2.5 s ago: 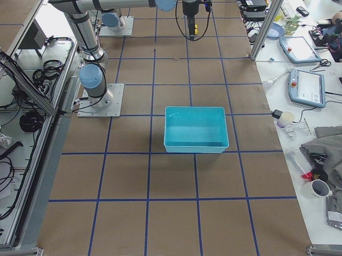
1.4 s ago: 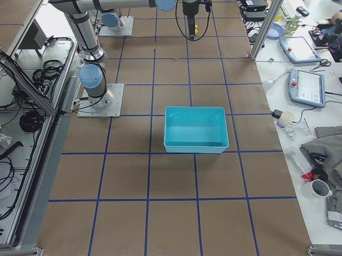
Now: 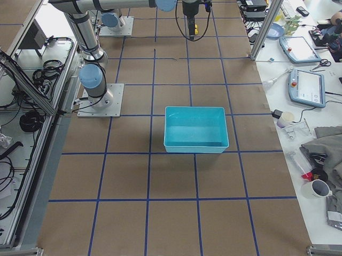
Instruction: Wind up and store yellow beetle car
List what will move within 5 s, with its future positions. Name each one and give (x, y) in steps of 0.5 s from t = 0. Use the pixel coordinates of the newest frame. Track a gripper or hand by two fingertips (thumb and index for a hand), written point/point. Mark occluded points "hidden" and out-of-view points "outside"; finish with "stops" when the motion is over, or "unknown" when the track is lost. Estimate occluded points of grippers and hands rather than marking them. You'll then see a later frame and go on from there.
robot's left gripper: outside outside outside outside (199, 8)/(188, 10) (198, 18)/(188, 19) (197, 23)/(187, 22) (196, 24)/(186, 23) (195, 25)/(185, 25) stops

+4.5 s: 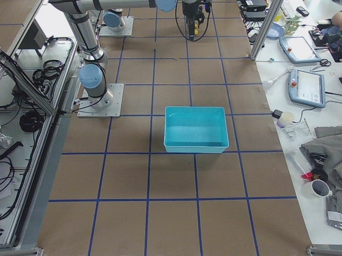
yellow beetle toy car: (196, 29) (195, 29) (195, 29) (195, 29) hidden hidden hidden (195, 48) (197, 70) (200, 92) (201, 103)
robot's left gripper: (194, 25)/(186, 25) (194, 25)/(186, 25) (193, 25)/(188, 25) (192, 23)/(187, 23) (191, 19)/(186, 18) (190, 16)/(186, 16) (193, 14)/(184, 14) (195, 14)/(185, 14) (196, 13)/(187, 15) (193, 5)/(185, 9) outside/(184, 3)

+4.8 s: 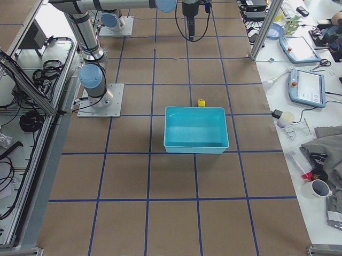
yellow beetle toy car: (201, 103) (201, 103) (201, 103) (201, 103) (201, 103) (201, 103) (201, 103) (201, 103) (201, 103) (205, 100) (210, 96)
robot's left gripper: (191, 1)/(185, 6) outside outside outside stops
robot's right gripper: (189, 29)/(191, 40) (190, 30)/(191, 41) (195, 47)/(195, 58) (194, 65)/(195, 76) (189, 83)/(196, 94) (189, 92)/(201, 98) (191, 96)/(205, 98) (192, 102)/(206, 103) (192, 104)/(204, 105) (195, 104)/(202, 105) (203, 96)/(210, 96)

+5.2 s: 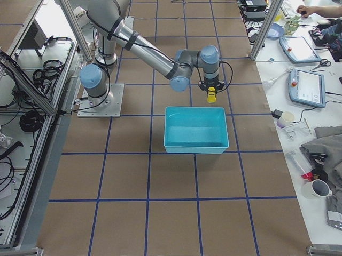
yellow beetle toy car: (212, 95) (211, 105) (210, 114) (206, 122) (200, 127) (193, 133) (189, 135) stops
robot's right gripper: (206, 92)/(214, 92) (210, 92)/(217, 92) (207, 109)/(216, 109) (200, 122)/(208, 122) (187, 129)/(195, 129) (185, 131)/(193, 131) (184, 132)/(192, 133) (182, 129)/(197, 130) (184, 112)/(201, 115) (190, 77)/(206, 84) (192, 50)/(204, 60)

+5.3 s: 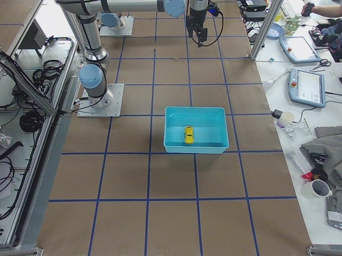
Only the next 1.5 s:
human hand: (306, 12)/(301, 13) (308, 11)/(304, 11) (310, 10)/(306, 9) (312, 10)/(308, 7)
robot's right gripper: (190, 37)/(199, 47) (188, 27)/(191, 38) (186, 27)/(187, 37) (187, 26)/(187, 37)

